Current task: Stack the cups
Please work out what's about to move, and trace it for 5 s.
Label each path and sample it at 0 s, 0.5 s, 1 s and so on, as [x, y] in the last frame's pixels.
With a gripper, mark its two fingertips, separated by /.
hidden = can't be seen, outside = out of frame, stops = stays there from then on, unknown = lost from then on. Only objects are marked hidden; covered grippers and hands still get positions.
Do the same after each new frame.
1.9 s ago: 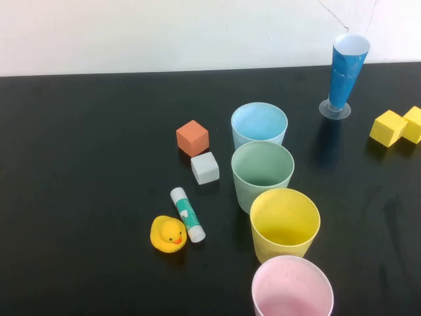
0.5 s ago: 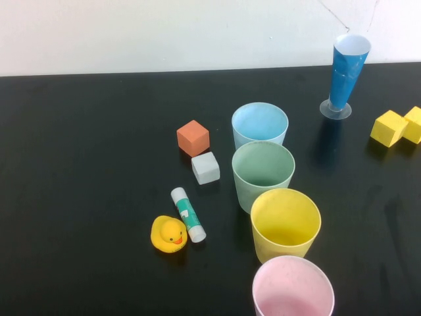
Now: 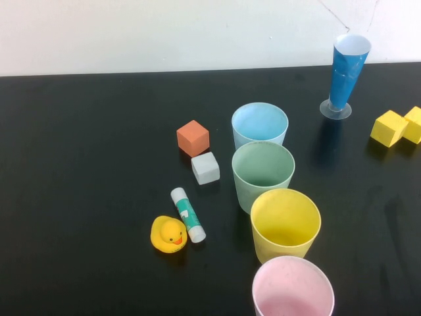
light blue cup: [259, 134] [259, 134] [259, 134] [259, 134] [259, 134] [259, 134] [238, 103] [263, 120] [266, 144] [261, 165] [261, 166]
robot's left gripper: outside [11, 250]/[11, 250] [65, 137]/[65, 137] [180, 96]/[180, 96] [213, 106]/[241, 111] [245, 122]/[272, 129] [237, 95]/[240, 96] [259, 114]/[262, 115] [264, 137]/[267, 139] [247, 110]/[253, 114] [184, 161]/[184, 161]

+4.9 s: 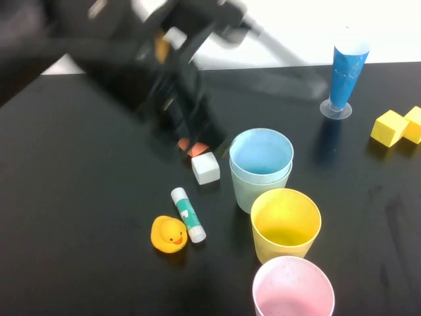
pink cup: [293, 296] [293, 296] [293, 296] [293, 296] [298, 301] [302, 305] [312, 311] [348, 253] [352, 209] [325, 204] [297, 199]
robot's left gripper: [204, 133]/[204, 133] [113, 255]/[113, 255] [91, 256]/[91, 256] [83, 267]/[83, 268] [80, 266]/[80, 266] [79, 265]/[79, 265] [75, 275]/[76, 275] [75, 276]/[75, 276] [76, 273]/[76, 273] [69, 281]/[69, 281] [69, 280]/[69, 280]
robot's right gripper: outside outside [343, 204]/[347, 197] [300, 247]/[303, 235] [321, 294]/[328, 271] [313, 286]/[327, 258] outside/[320, 305] [352, 263]/[352, 261] [328, 150]/[329, 148] [296, 170]/[296, 168] [293, 173]/[294, 172]

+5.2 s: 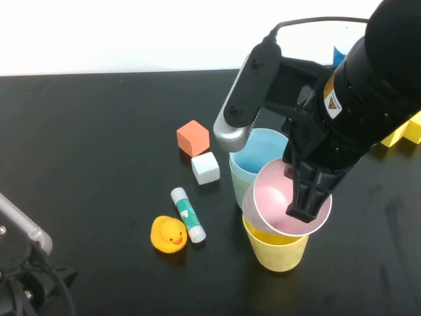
pink cup: [286, 197] [286, 198] [285, 199] [293, 208] [291, 215] [288, 218] [286, 220] [311, 196] [329, 131] [285, 111] [268, 125]
yellow cup: [277, 229] [277, 229] [276, 229] [279, 228] [285, 228] [286, 228] [284, 229] [303, 205] [318, 138] [279, 119] [264, 136]
robot's left gripper: [69, 280]/[69, 280] [67, 278]/[67, 278] [66, 277]/[66, 277] [64, 274]/[65, 274] [64, 272]/[64, 272] [67, 266]/[67, 266] [67, 266]/[67, 266] [65, 264]/[65, 264] [67, 258]/[67, 258] [67, 258]/[67, 258] [64, 253]/[64, 253]
robot's right gripper: [292, 175]/[293, 173] [292, 175]/[293, 173] [292, 175]/[292, 174] [298, 187]/[299, 186] [311, 182]/[319, 161] [310, 186]/[321, 166] [293, 203]/[303, 184] [283, 215]/[285, 211] [327, 115]/[329, 109] [274, 106]/[277, 101] [264, 117]/[267, 112]

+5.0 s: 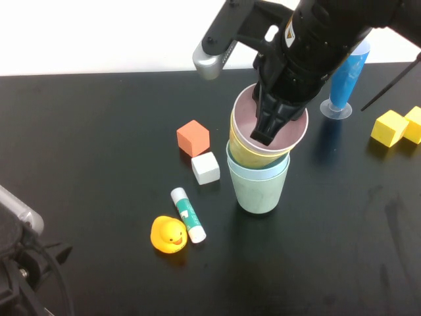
pink cup: [268, 125] [264, 128] [264, 128] [262, 141] [260, 147] stops
yellow cup: [264, 136] [260, 136] [261, 137] [261, 150] [259, 155] stops
robot's left gripper: [64, 253]/[64, 253] [62, 250]/[62, 250] [62, 250]/[62, 250] [61, 247]/[61, 247] [58, 243]/[58, 243] [19, 260]/[19, 260] outside stops
robot's right gripper: [264, 117]/[267, 112] [258, 122]/[261, 117] [259, 123]/[261, 118] [269, 144]/[275, 132] [287, 114]/[299, 95] [373, 74]/[375, 72] outside outside outside outside outside

